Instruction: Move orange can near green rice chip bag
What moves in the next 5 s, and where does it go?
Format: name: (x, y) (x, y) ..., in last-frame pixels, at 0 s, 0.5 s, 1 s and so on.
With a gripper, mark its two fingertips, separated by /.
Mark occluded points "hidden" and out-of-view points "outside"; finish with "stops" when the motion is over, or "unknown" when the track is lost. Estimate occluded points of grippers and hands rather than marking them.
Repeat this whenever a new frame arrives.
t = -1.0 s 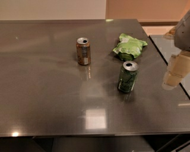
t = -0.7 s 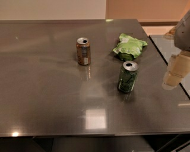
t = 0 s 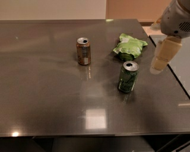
orange can: (83, 51) (83, 51) (83, 51) (83, 51) (83, 51) (83, 51) (83, 51) (83, 51) (83, 51) (86, 50) (94, 48)
robot gripper: (154, 72)/(151, 28) (138, 62)/(138, 23) (122, 57)/(125, 23) (110, 58)/(115, 26) (99, 59)/(105, 29) (90, 59)/(98, 31) (86, 58)/(95, 31) (83, 57)/(91, 32) (82, 54)/(87, 39) (85, 51)/(88, 42) (93, 48)/(96, 39)

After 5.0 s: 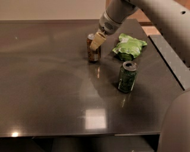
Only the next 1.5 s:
orange can: (94, 48) (101, 47) (109, 47) (110, 46)
robot gripper: (93, 48)/(96, 39) (100, 47)/(103, 39) (108, 46)/(111, 38) (109, 46)/(112, 38)

